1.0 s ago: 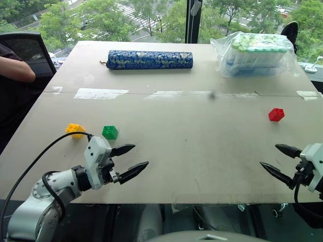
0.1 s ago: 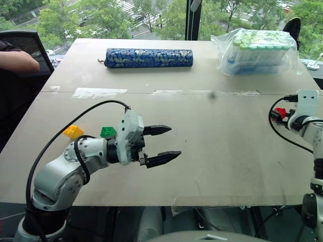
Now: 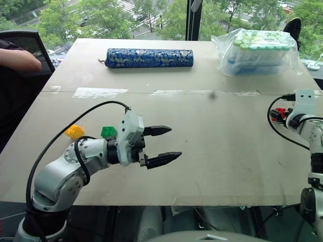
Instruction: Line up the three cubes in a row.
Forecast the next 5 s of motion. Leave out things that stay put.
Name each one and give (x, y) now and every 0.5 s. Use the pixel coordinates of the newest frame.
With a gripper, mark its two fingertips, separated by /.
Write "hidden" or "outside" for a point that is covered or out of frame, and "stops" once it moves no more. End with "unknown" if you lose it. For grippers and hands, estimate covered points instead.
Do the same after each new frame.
red cube: (279, 114) (259, 111) (216, 127) (212, 129) stops
green cube: (108, 133) (109, 133) (110, 132) (110, 132) (110, 132) (110, 132) (107, 129) (107, 129) (108, 129) (136, 117) (163, 122)
left gripper: (172, 129)/(182, 153) (165, 136)/(176, 159) (156, 142)/(168, 166) (155, 143)/(167, 167) (154, 142)/(166, 166) (123, 130)/(143, 136) (100, 127)/(125, 126) (96, 126)/(121, 127) (104, 126)/(118, 129) (133, 113)/(144, 120) (161, 117)/(168, 127)
right gripper: (285, 110)/(271, 114) (262, 107)/(254, 113) (213, 120)/(211, 133) (210, 122)/(208, 135) (207, 120)/(208, 141) (207, 114)/(205, 140) (207, 119)/(203, 148) (209, 118)/(203, 148) (209, 117)/(203, 147) (214, 118)/(206, 148) (225, 125)/(216, 152)

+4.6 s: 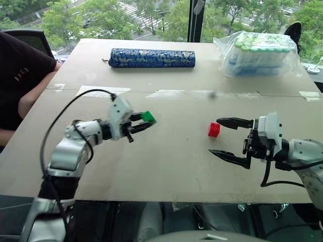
green cube: (148, 118) (166, 123) (181, 128) (181, 127) (180, 128) (183, 127) stops
yellow cube: hidden hidden (76, 129) (75, 130) (72, 131) (77, 128) (82, 124) (106, 119) (152, 125) (157, 127) (157, 127)
left gripper: (146, 113)/(155, 122) (165, 118)/(171, 128) (181, 120)/(183, 133) (182, 118)/(184, 134) (163, 112)/(165, 130) (103, 119)/(117, 128) (76, 119)/(94, 123) (104, 114)/(116, 121) (154, 119)/(158, 131) (159, 120)/(161, 133) (161, 119)/(160, 136)
right gripper: (216, 120)/(208, 149) (228, 126)/(218, 152) (237, 131)/(226, 155) (238, 132)/(226, 155) (233, 129)/(222, 154) (216, 125)/(208, 152) (206, 124)/(200, 153) (211, 126)/(204, 155) (226, 131)/(215, 159) (232, 134)/(218, 161) (235, 135)/(221, 161)

